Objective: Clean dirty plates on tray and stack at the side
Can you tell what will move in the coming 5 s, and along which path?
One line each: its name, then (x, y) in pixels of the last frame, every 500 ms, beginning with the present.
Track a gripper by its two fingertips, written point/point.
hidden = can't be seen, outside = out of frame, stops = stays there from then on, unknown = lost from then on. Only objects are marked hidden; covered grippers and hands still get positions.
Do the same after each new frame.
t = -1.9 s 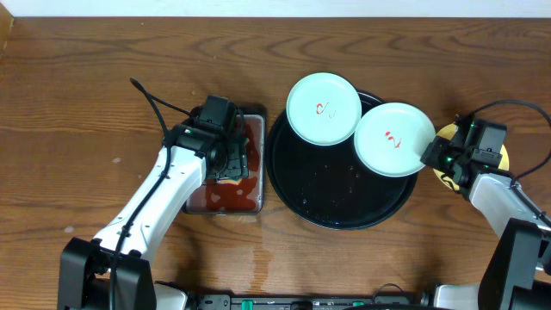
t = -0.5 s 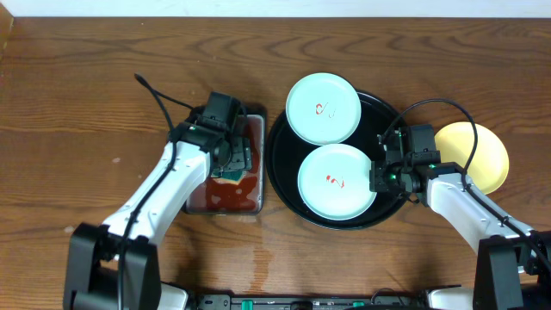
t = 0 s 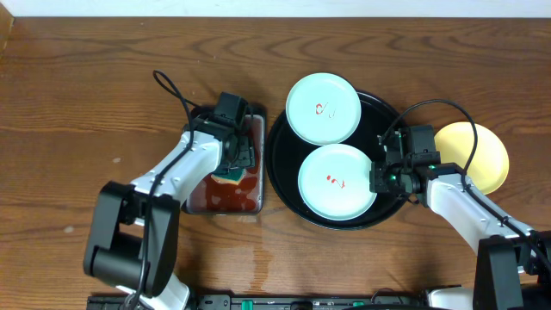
green and yellow sponge: (230, 163) (232, 163) (231, 161) (232, 162) (233, 161) (228, 154) (223, 151) (219, 140) (218, 138) (218, 136) (216, 113)
robot's left gripper: (218, 161)/(246, 158) (231, 161)/(234, 160) (221, 157)/(241, 155) (222, 158)/(242, 156) (232, 159)/(234, 159) (225, 151)/(228, 151) (223, 154)/(225, 154) (220, 139)/(221, 138) (217, 138)/(218, 137) (218, 138)/(219, 138) (212, 105)/(213, 104)

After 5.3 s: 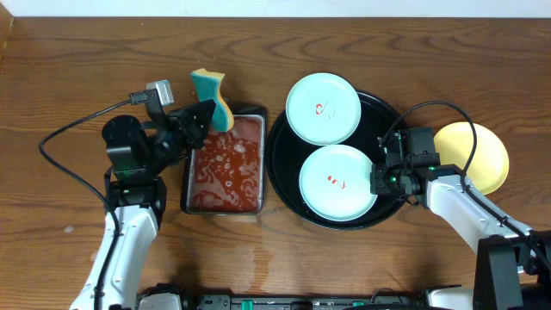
green and yellow sponge: (213, 101) (212, 99) (219, 131) (227, 147) (251, 143) (321, 156) (333, 171) (324, 162) (338, 159) (329, 169) (327, 162)
robot's left gripper: (210, 102)/(212, 101) (210, 101)/(211, 101) (222, 133)/(223, 132) (215, 149)/(217, 148) (255, 146)/(257, 146) (334, 166)/(336, 167) (325, 176)/(327, 176) (321, 163)/(323, 163) (340, 159)/(342, 159) (322, 172)/(324, 172) (322, 163)/(325, 164)

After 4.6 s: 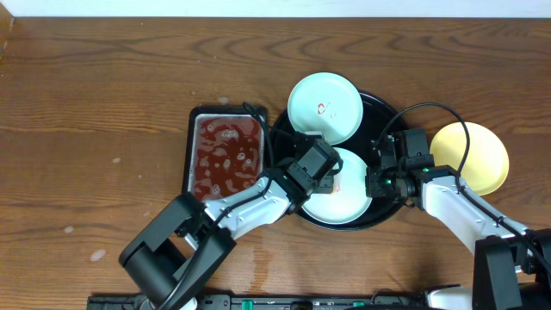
green and yellow sponge: (325, 171) (327, 159) (340, 168) (331, 175) (329, 168) (339, 161) (324, 169) (288, 156) (243, 148) (233, 163) (231, 168)
robot's left gripper: (318, 172)/(320, 172) (327, 163)/(329, 163) (343, 173)/(345, 173) (325, 180)/(327, 180) (325, 168)/(327, 168) (338, 165)/(340, 165) (322, 176)/(325, 176) (283, 157)/(285, 157) (239, 152)/(242, 152) (217, 161)/(234, 160) (210, 170)/(233, 168)

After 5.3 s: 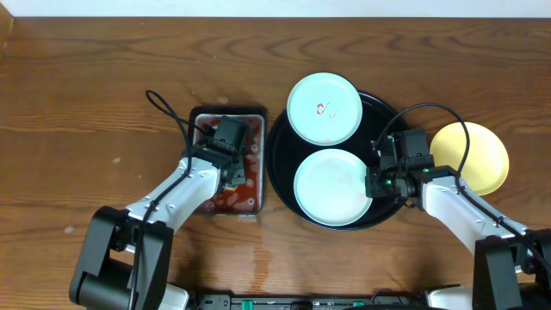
robot's left gripper: (211, 175)/(232, 173) (221, 175)/(223, 175) (205, 176)/(230, 173) (205, 183)/(231, 180) (224, 183)/(227, 182) (210, 181)/(235, 178) (215, 153)/(242, 149) (215, 151)/(242, 147) (225, 150)/(227, 150) (213, 151)/(236, 148) (208, 184)/(221, 183)

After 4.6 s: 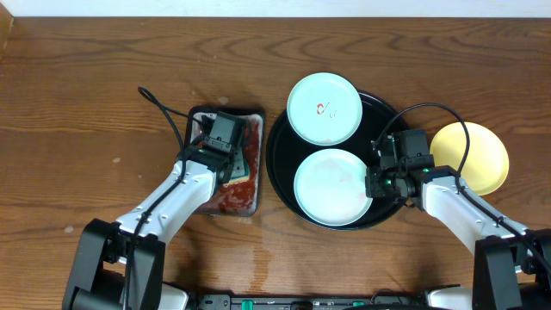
mint green plate: (333, 187) (333, 187) (333, 187) (333, 187) (333, 187) (333, 187) (333, 187) (344, 167) (345, 157) (337, 158) (330, 158)
robot's left gripper: (209, 162)/(232, 160) (214, 187)/(225, 187) (229, 202)/(240, 201) (244, 208)/(254, 206) (247, 206)/(257, 204) (246, 204)/(259, 202) (220, 193)/(241, 187) (211, 191)/(235, 185) stops
robot's right gripper: (370, 180)/(370, 180) (370, 180)/(370, 180) (370, 180)/(370, 180) (370, 180)/(370, 180) (370, 180)/(370, 180) (370, 180)/(370, 180) (370, 180)/(370, 180) (385, 155)/(385, 155) (383, 146)/(383, 146) (369, 143)/(369, 143) (353, 144)/(353, 144)

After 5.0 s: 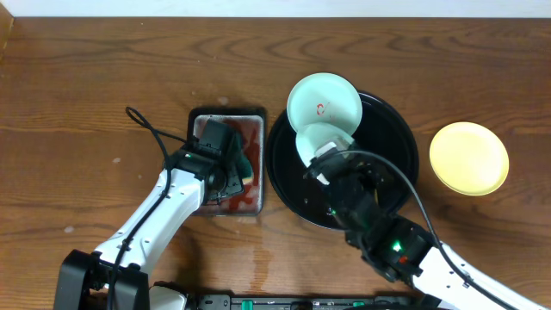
mint green plate: (330, 158) (329, 159) (329, 159) (329, 159) (347, 154) (394, 144) (432, 142) (456, 153) (467, 158) stops
robot's right gripper: (354, 144)/(354, 144) (350, 144)/(350, 144) (350, 144)/(350, 144) (350, 143)/(350, 143) (356, 139)/(356, 139) (432, 148)/(432, 148) (483, 167)/(483, 167) (488, 185)/(488, 185) (483, 164)/(494, 202) (451, 142)/(473, 171) (387, 122)/(423, 129)

